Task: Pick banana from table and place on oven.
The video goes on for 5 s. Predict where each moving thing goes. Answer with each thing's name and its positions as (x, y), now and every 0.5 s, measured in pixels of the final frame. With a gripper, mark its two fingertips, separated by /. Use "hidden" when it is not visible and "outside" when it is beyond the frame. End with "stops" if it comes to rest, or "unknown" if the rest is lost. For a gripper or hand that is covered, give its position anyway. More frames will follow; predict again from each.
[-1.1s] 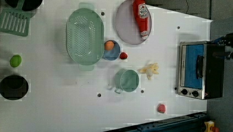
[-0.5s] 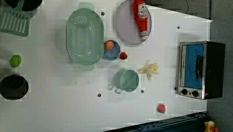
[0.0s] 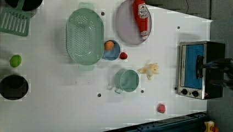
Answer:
peeled toy banana: (150, 70) (150, 70) (150, 71) (150, 71) (150, 71) (161, 68) (193, 60) (218, 58) (224, 67) (224, 72) (220, 73)
black robot gripper: (202, 66)/(210, 82) (166, 66)/(175, 78) (155, 67)/(164, 77) (146, 68)/(154, 77) (145, 71)/(152, 76) (158, 68)/(164, 73) (190, 60)/(196, 67) (215, 58)/(221, 65) (221, 66)/(228, 72) (222, 69)/(228, 76) (220, 66)/(226, 76)

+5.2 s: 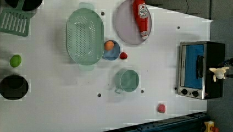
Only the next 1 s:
black robot gripper: (220, 64)/(226, 76) (219, 64)/(227, 77) (225, 44)/(229, 59)

